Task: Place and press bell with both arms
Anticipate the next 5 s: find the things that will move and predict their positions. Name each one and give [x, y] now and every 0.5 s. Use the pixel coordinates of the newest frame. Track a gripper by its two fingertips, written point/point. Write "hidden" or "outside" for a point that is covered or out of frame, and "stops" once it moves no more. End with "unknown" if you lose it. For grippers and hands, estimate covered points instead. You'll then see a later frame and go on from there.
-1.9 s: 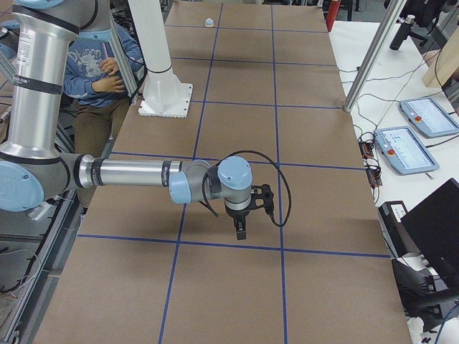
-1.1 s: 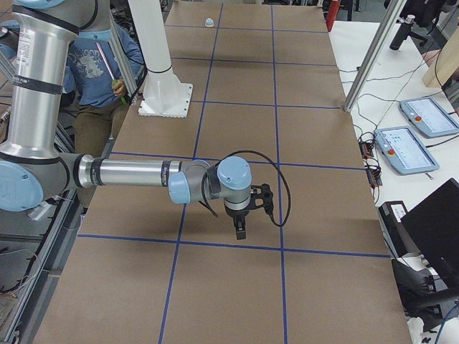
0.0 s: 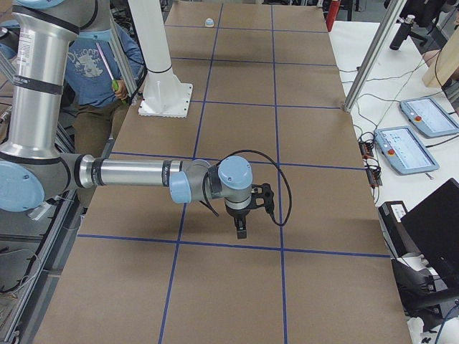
robot's left gripper: outside outside/[229, 2] [226, 3]/[224, 8] [222, 8]/[218, 14] [218, 12]/[214, 18] [214, 15]/[209, 21] [212, 16]/[207, 22] [210, 17]/[205, 23] [209, 18]/[205, 23] stops

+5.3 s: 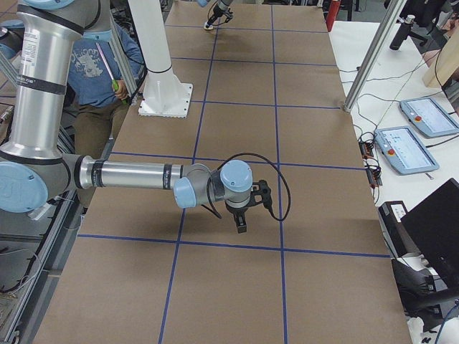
small blue and white bell: [209, 26] [215, 29] [221, 34] [236, 46] [241, 64] [245, 83] [248, 99] stops
robot's left gripper: [208, 22]/[204, 25] [210, 23]/[206, 26] [219, 29]/[216, 33] [236, 45]/[234, 49] [247, 65]/[246, 72] [249, 86]/[250, 93] [246, 94]/[247, 102] [243, 97]/[244, 104] [243, 97]/[244, 105] [246, 94]/[247, 105] [249, 73]/[251, 81]
robot's right gripper: [235, 203]/[240, 226] [235, 204]/[240, 227] [235, 204]/[240, 227] [235, 204]/[240, 227] [236, 204]/[240, 227] [235, 204]/[240, 227] [235, 205]/[240, 228] [235, 205]/[240, 228] [235, 205]/[240, 228] [237, 203]/[242, 226] [256, 177]/[260, 198]

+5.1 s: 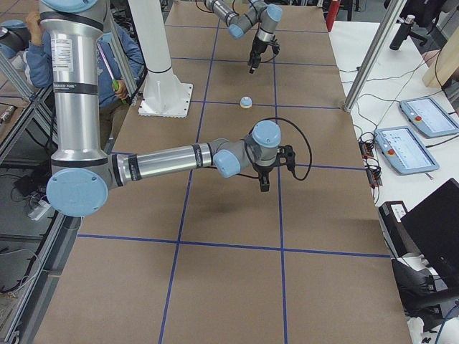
robot's left gripper: [247, 64]/[249, 71] [244, 38]/[244, 43] [243, 23]/[241, 28] [242, 22]/[241, 27] [242, 22]/[240, 27] [243, 22]/[241, 28] [243, 22]/[241, 28] [243, 22]/[241, 27] [245, 18]/[243, 24] [247, 8]/[244, 12] outside
robot's right gripper: [260, 166]/[263, 186] [257, 122]/[257, 135] [246, 99]/[246, 99] [248, 95]/[248, 95] [246, 97]/[246, 97] [245, 98]/[245, 98] [245, 96]/[245, 96] [246, 100]/[246, 100] [247, 113]/[247, 123] [250, 138]/[251, 155] [242, 178]/[245, 198]

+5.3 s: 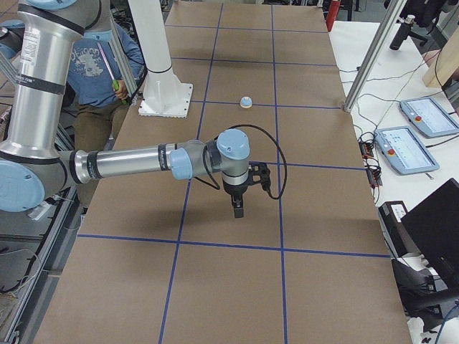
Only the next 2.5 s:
robot's right gripper: [233, 197]/[236, 219] [229, 204]/[232, 228] [229, 206]/[231, 230] [232, 204]/[235, 228] [235, 201]/[238, 225] [236, 201]/[238, 224]

